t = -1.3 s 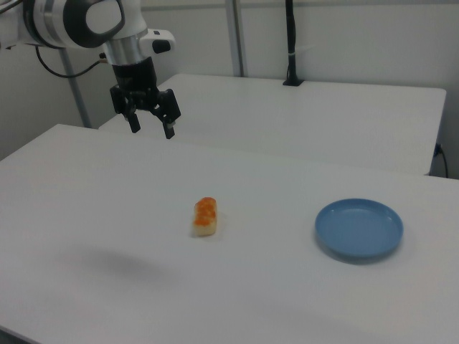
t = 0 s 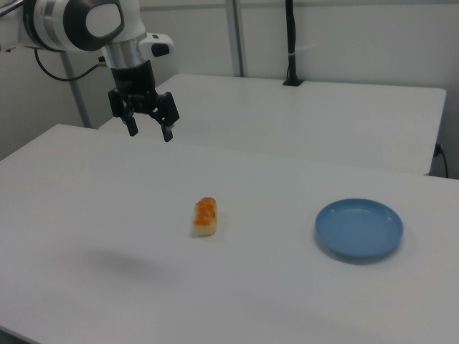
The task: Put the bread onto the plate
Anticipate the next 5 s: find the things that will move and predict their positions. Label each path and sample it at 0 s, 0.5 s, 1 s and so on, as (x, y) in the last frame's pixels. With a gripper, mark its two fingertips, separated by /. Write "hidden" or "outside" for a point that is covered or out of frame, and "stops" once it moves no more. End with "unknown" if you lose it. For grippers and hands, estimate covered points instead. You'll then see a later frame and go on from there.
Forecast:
orange-topped bread: (205, 216) (205, 216) (205, 216) (205, 216) (205, 216) (205, 216) (204, 216) (229, 200) (267, 188) (302, 202) (336, 217)
gripper: (168, 140)/(136, 135) (169, 139)/(135, 136) (173, 144)/(139, 143) (179, 158)/(143, 160) (200, 184)/(166, 185) (213, 207)/(181, 207) (217, 222)/(190, 221) (222, 208)/(212, 207) (278, 190)/(270, 189) (344, 211)/(336, 209) (354, 231)/(345, 229)

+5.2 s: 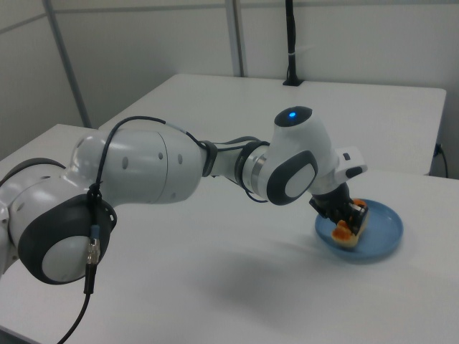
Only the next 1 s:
gripper: (356, 233)/(345, 230) (370, 231)/(336, 224) (322, 201)/(290, 190)

